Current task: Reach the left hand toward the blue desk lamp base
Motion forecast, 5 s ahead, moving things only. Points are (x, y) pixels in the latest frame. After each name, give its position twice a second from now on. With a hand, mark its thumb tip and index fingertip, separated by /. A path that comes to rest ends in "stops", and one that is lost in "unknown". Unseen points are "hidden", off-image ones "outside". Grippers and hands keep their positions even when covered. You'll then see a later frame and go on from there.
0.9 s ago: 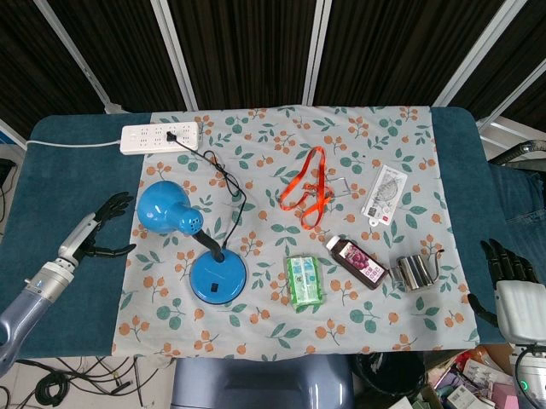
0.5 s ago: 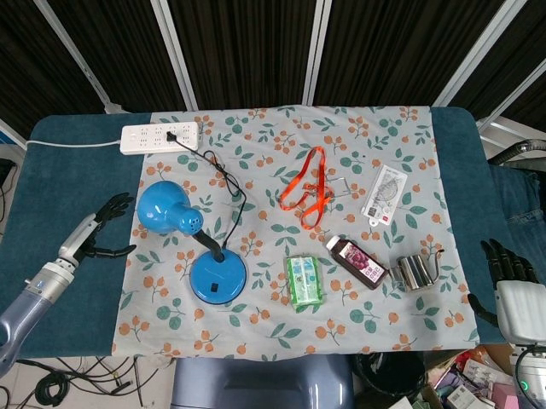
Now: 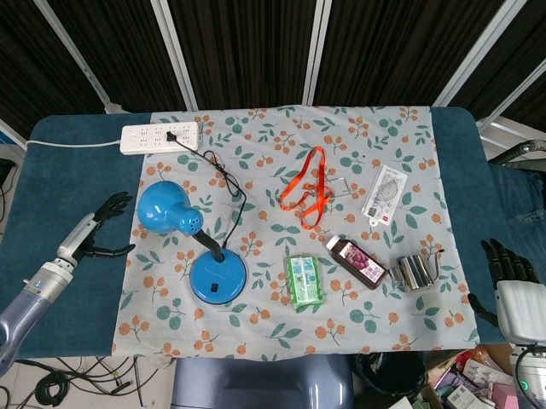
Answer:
left robot hand: (134, 245)/(124, 211) (135, 245)/(125, 210) (134, 274)/(141, 226) (140, 304)/(160, 265) (175, 305)/(198, 274) (186, 309)/(211, 283) (194, 312)/(216, 288) (193, 312)/(216, 288) (192, 313)/(216, 288) (192, 313)/(216, 288) (176, 310)/(198, 277)

